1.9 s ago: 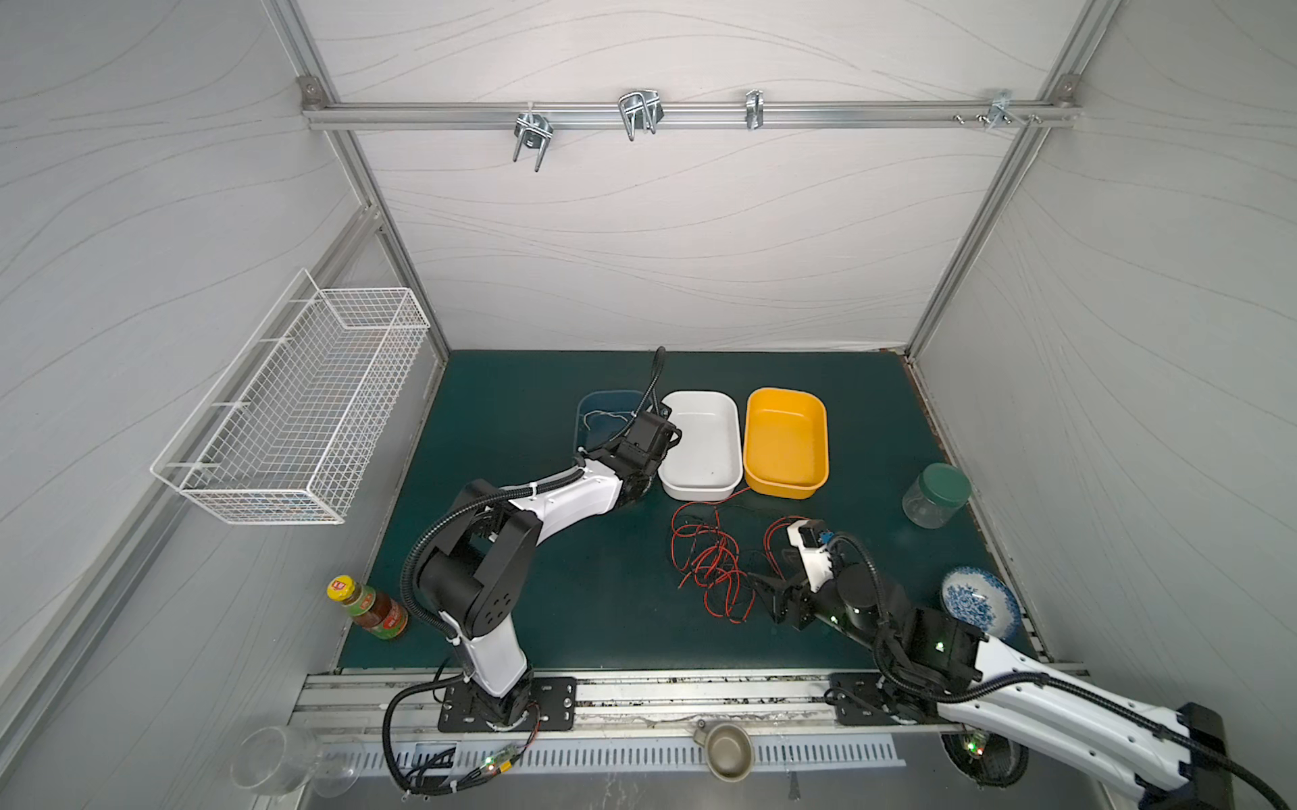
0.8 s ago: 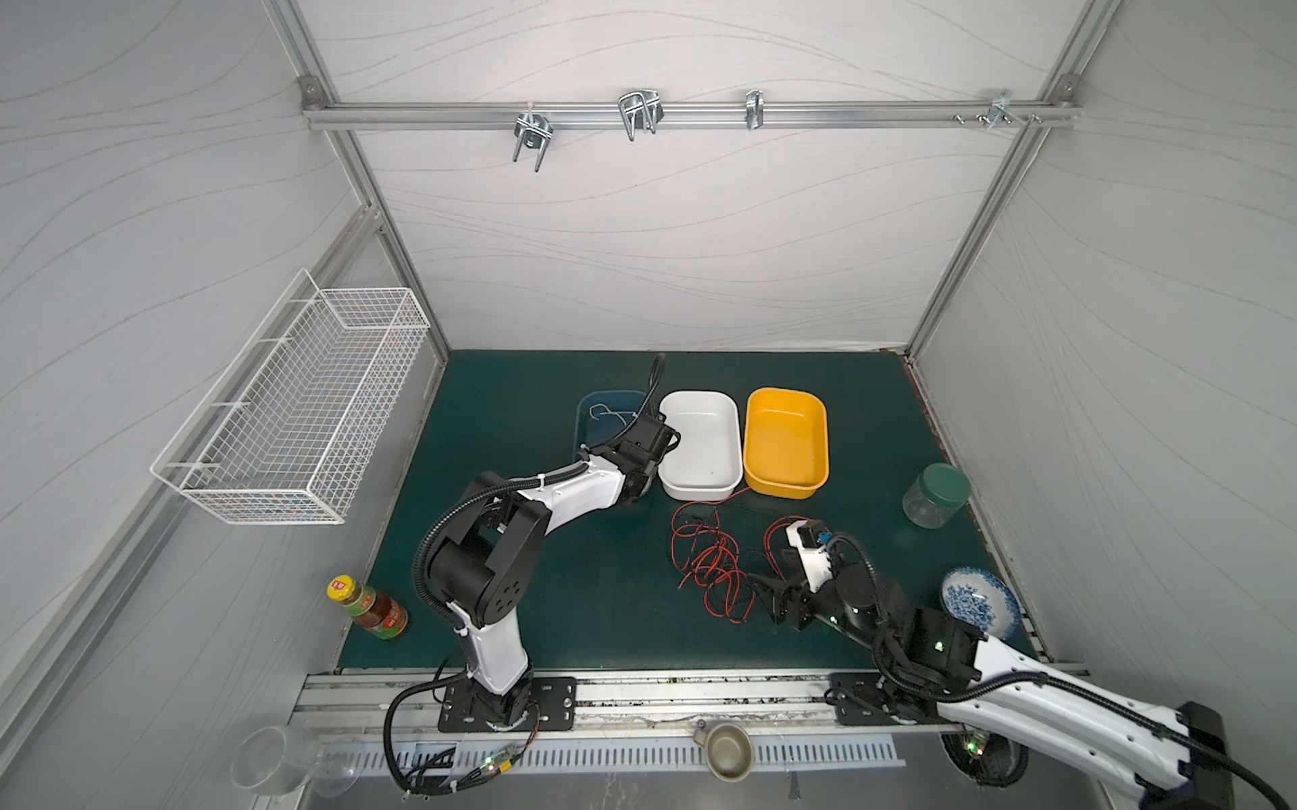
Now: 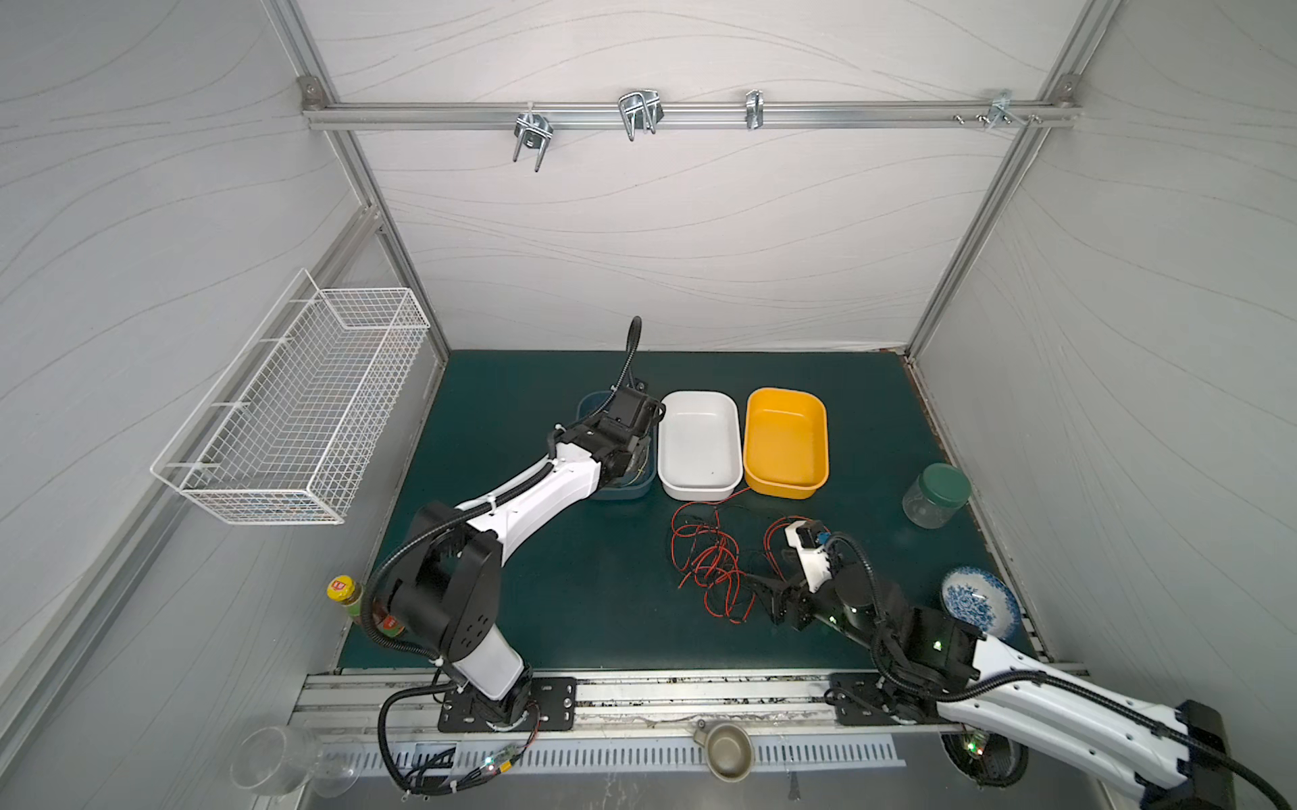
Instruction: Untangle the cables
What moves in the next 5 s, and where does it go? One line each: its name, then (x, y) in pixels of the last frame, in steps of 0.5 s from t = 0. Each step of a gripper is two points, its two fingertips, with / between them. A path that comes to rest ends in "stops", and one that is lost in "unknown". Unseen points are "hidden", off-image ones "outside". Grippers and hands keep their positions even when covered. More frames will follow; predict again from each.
red cable: (707, 555) (707, 555) (707, 555) (707, 555) (707, 555) (707, 554) (704, 550) (709, 528) (713, 497) (713, 461) (712, 424)
left gripper: (626, 439)/(646, 446) (606, 429)/(610, 456) (579, 487)/(583, 513) (571, 506)/(575, 533) (571, 506)/(575, 533) (572, 506)/(576, 533) (573, 506)/(577, 533) (580, 506)/(582, 535) (591, 507)/(590, 538) (605, 513)/(603, 545) (619, 517)/(615, 553)
right gripper: (752, 577)/(770, 612) (746, 579)/(764, 612) (728, 561)/(741, 593) (698, 553)/(707, 580) (699, 561)/(707, 583) (702, 565)/(706, 573) (712, 536)/(714, 543) (715, 499)/(716, 505) (718, 460)/(718, 466) (732, 433)/(732, 439) (735, 397)/(735, 403)

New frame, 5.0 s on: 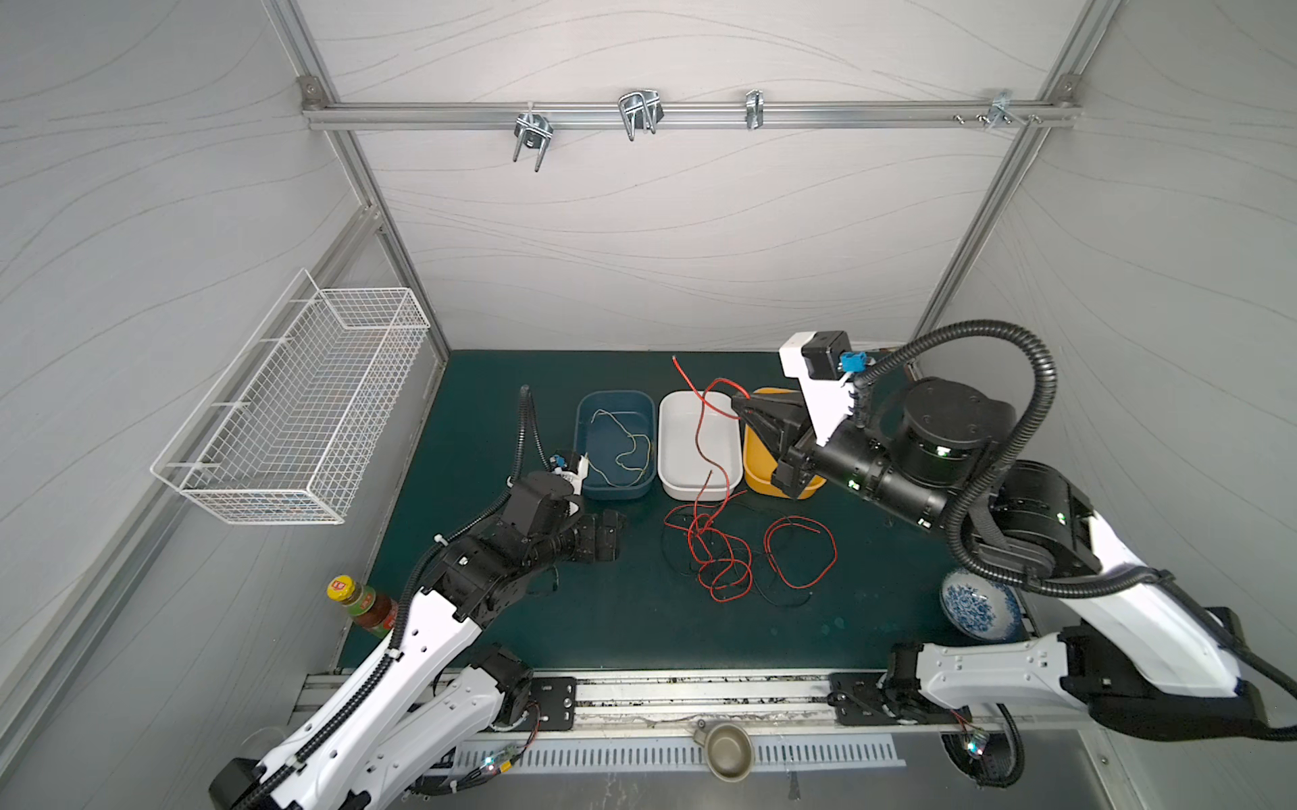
red cable: (711, 425) (726, 401) (724, 411) (725, 419) (727, 423) (751, 425) (804, 424) (847, 425) (817, 438) (792, 441) (794, 411)
red cable: (701, 533) (701, 533) (705, 537) (707, 539) (707, 541) (701, 539) (692, 536) (682, 531) (660, 519) (636, 507) (630, 506)
left gripper: (618, 516)/(614, 553) (636, 526)/(626, 563) (683, 560)/(665, 592) (707, 571)/(688, 597) (705, 550)/(695, 571) (683, 548)/(679, 556) (663, 546)/(659, 553) (644, 543)/(640, 549) (622, 532)/(623, 537) (604, 520)/(608, 524) (608, 516)/(612, 520)
right gripper: (734, 399)/(734, 405) (754, 373)/(754, 381) (750, 381)/(750, 388) (750, 388)/(750, 394) (754, 396)/(754, 402) (784, 400)/(784, 406) (855, 403)/(854, 410) (910, 405)/(908, 413) (868, 407)/(867, 414) (826, 405)/(826, 411) (821, 374)/(821, 380)

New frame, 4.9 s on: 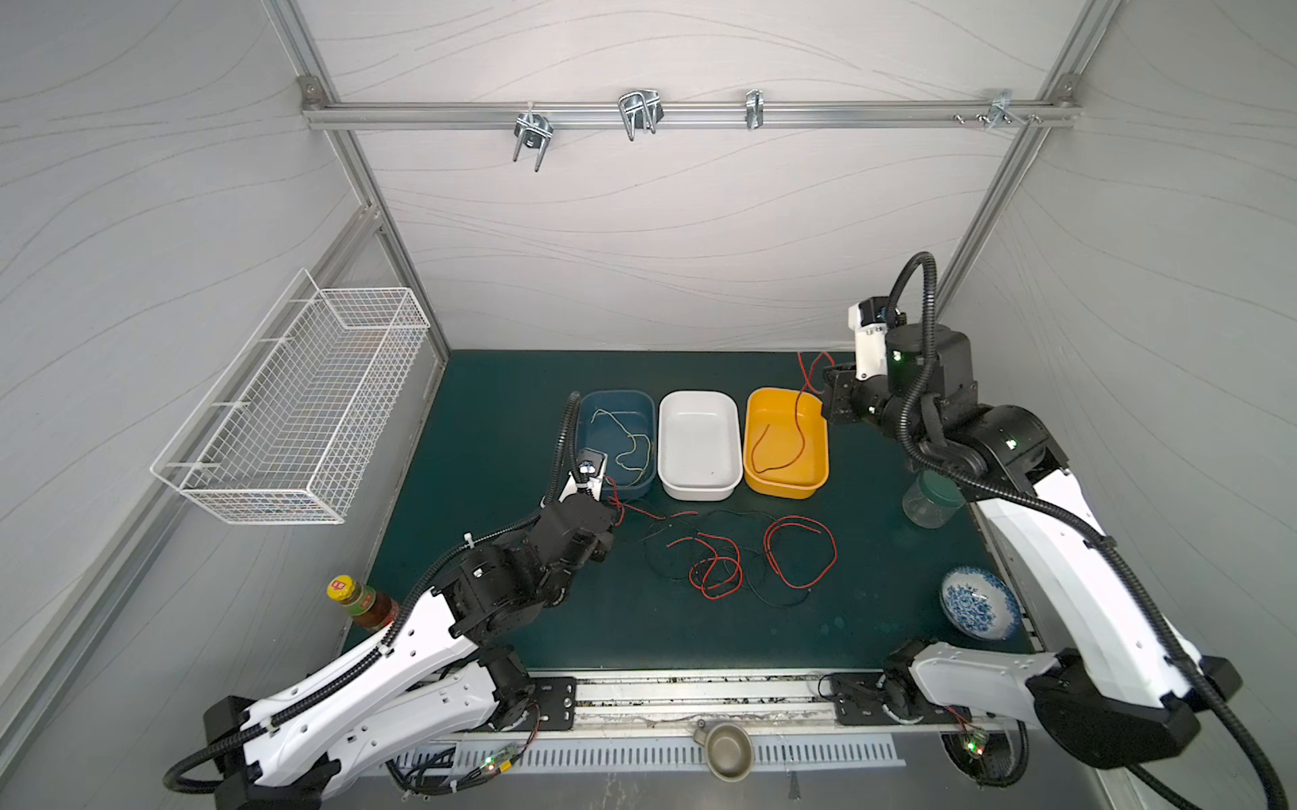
red cable: (794, 411) (794, 411) (786, 441) (782, 458) stops
red cable: (630, 506) (630, 506) (630, 506) (630, 506) (630, 506) (630, 506) (627, 513) (620, 516) (618, 516) (608, 516) (586, 499)
left gripper: (608, 516)/(612, 520) (608, 516)/(612, 520) (608, 516)/(612, 520) (606, 516)/(610, 520) (606, 516)/(610, 520) (606, 516)/(610, 520) (599, 520)/(602, 525) (593, 529)/(595, 535) (592, 527)/(594, 533) (584, 510)/(586, 516) (541, 482)/(545, 488)
right gripper: (823, 375)/(823, 381) (813, 371)/(813, 377) (801, 395)/(801, 401) (780, 428)/(782, 435) (770, 443)/(775, 451) (774, 428)/(779, 448) (727, 498)/(740, 524) (673, 526)/(687, 549) (653, 517)/(664, 535) (660, 519)/(666, 527) (680, 524)/(685, 530)

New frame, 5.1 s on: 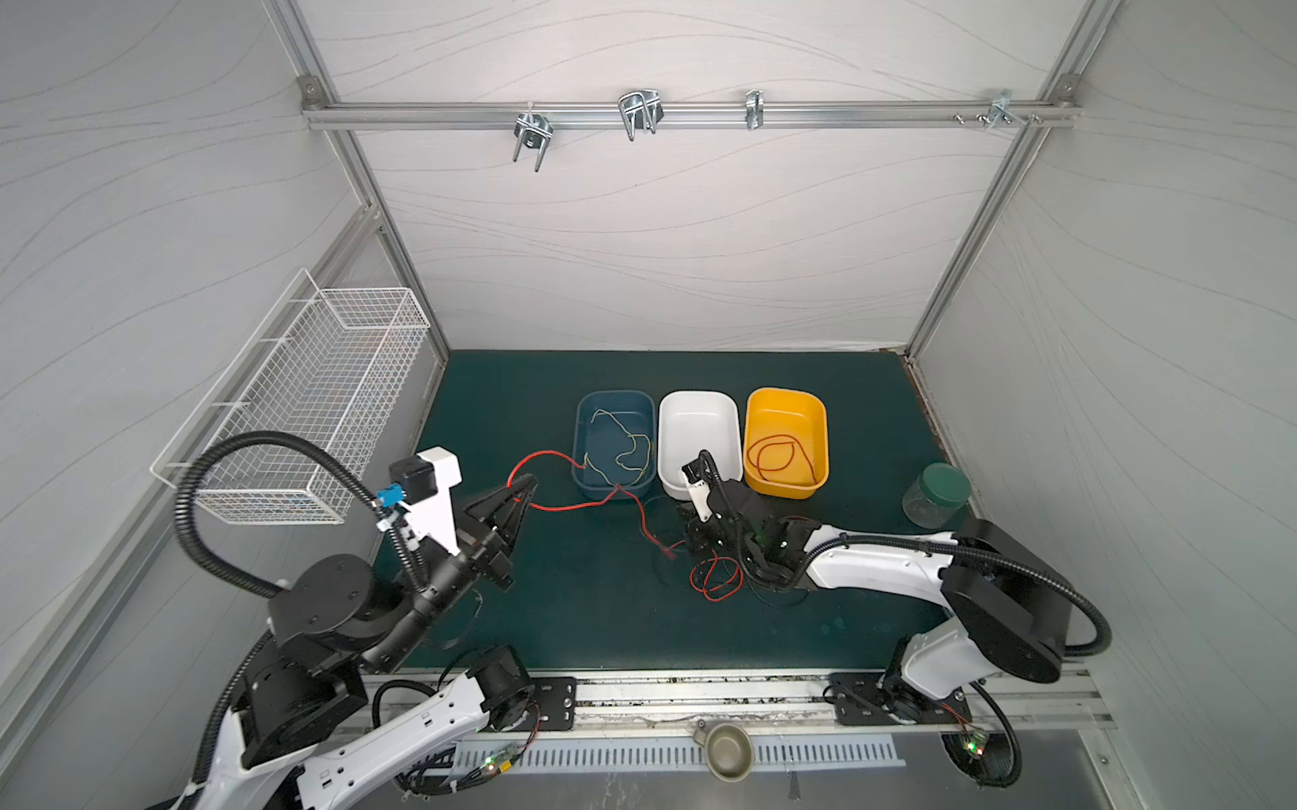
red cable: (582, 494) (561, 480) (661, 431) (732, 379) (776, 356) (786, 387) (780, 423) (781, 435) (782, 447) stops
black cable: (693, 543) (703, 545) (720, 546) (730, 547) stops
left gripper: (531, 476)/(535, 482) (545, 437)/(549, 443) (655, 387)/(657, 393) (743, 330)/(745, 336) (788, 298)/(790, 304) (805, 332)/(807, 338) (803, 371)/(805, 377) (794, 401)/(798, 405) (786, 431)/(792, 434) stops
right gripper: (685, 524)/(689, 531) (715, 526)/(717, 533) (751, 533)/(753, 539) (765, 526)/(765, 532) (776, 524)/(776, 531) stops

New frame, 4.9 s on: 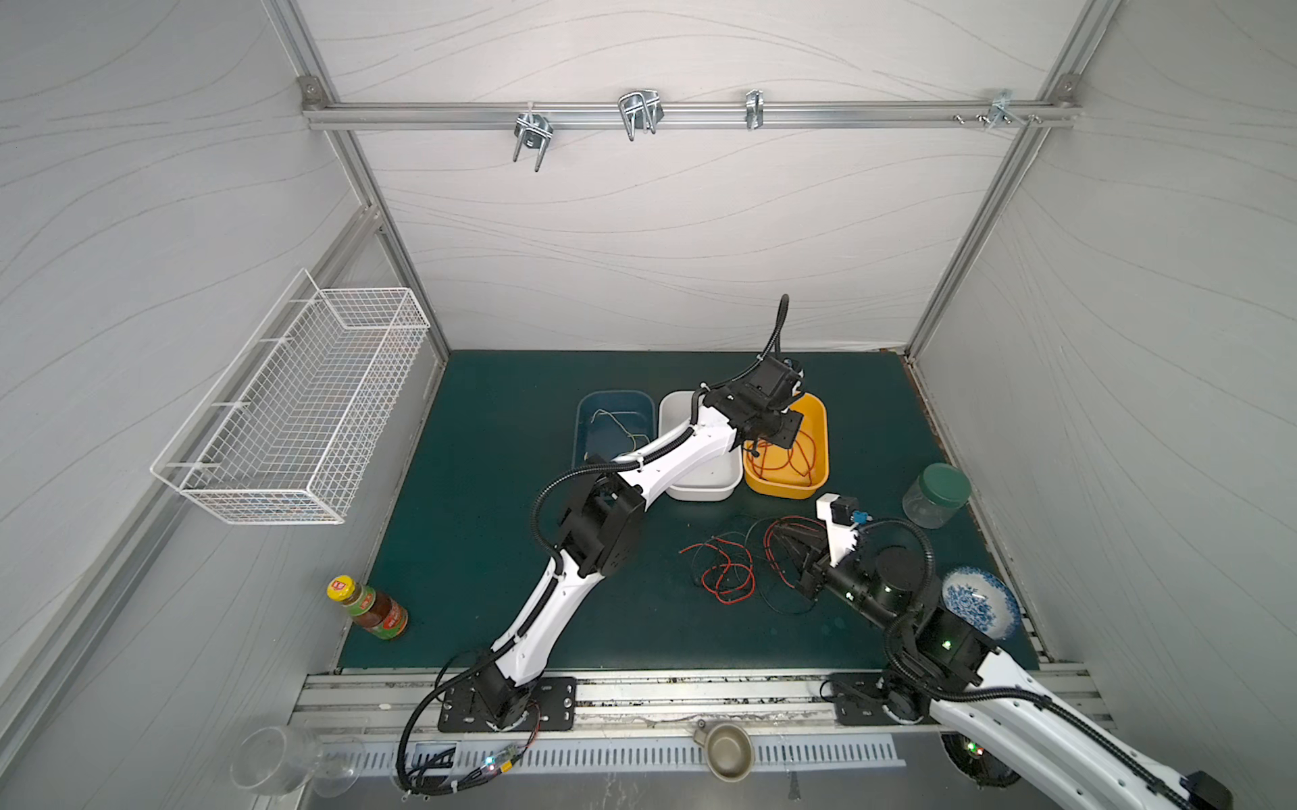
black cable: (736, 547) (736, 547) (736, 547) (736, 545) (742, 525) (740, 487) (735, 470) (730, 452) (723, 431) (707, 415) (695, 435)
left gripper: (780, 433)/(796, 433) (780, 429)/(803, 429) (780, 381)/(805, 379) (697, 417)/(691, 450) (662, 482)/(652, 513) (648, 502)/(635, 533) (640, 498)/(628, 528) (633, 494)/(621, 522) (596, 518)/(586, 549) (590, 526)/(580, 559) (590, 526)/(580, 559)
right gripper: (776, 522)/(776, 529) (776, 522)/(776, 529) (776, 520)/(776, 526) (776, 518)/(776, 524) (778, 474)/(778, 480) (779, 436)/(779, 442) (777, 416)/(777, 422) (775, 397)/(775, 403) (764, 377)/(764, 383) (742, 371)/(742, 377) (723, 381)/(723, 387)

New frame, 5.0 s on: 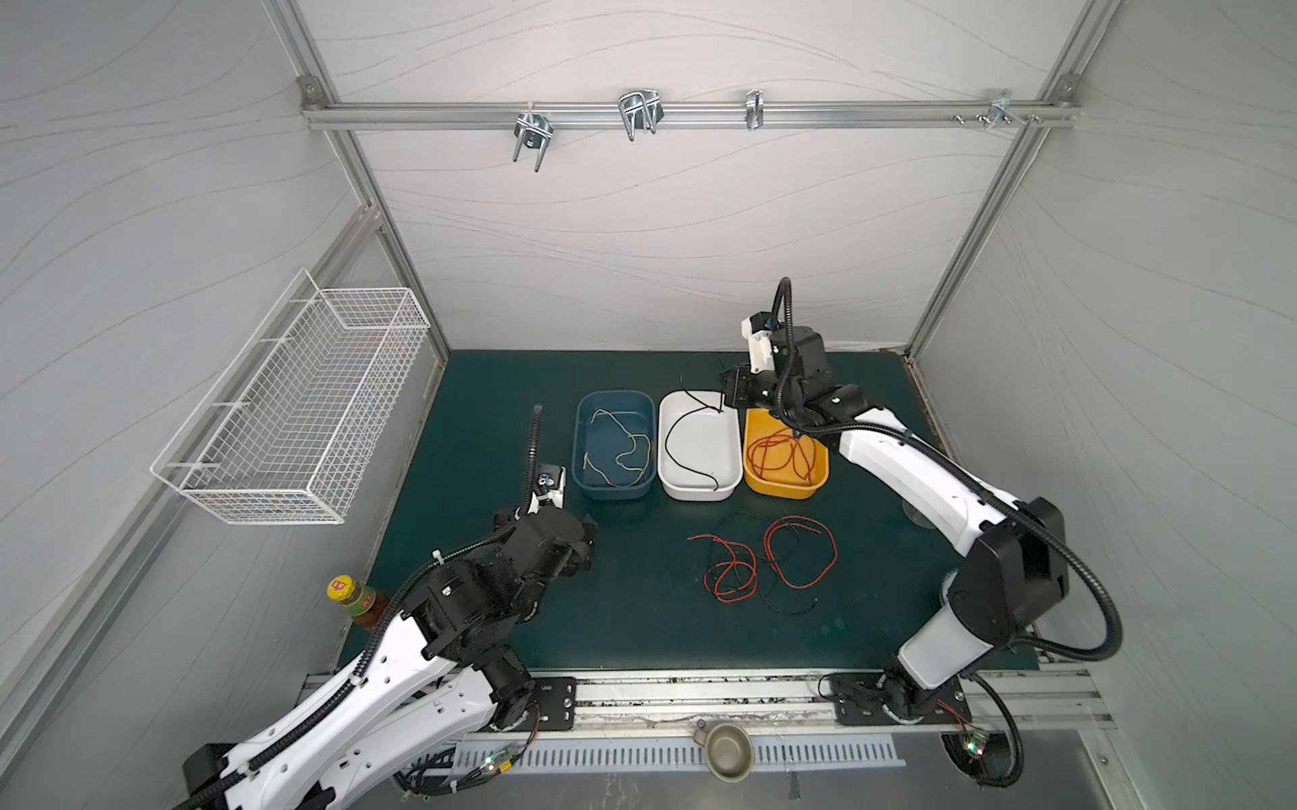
black cable: (695, 435) (693, 440) (693, 450) (694, 457) stops
right gripper: (723, 381)/(723, 387) (717, 413)/(717, 419) (713, 427)/(714, 433) (708, 428)/(711, 440) (704, 419)/(708, 441) (712, 431)/(718, 455) (734, 483)/(743, 508) (751, 545)/(762, 571) (765, 567)/(775, 591) (779, 589)/(787, 612) (784, 597)/(792, 620)

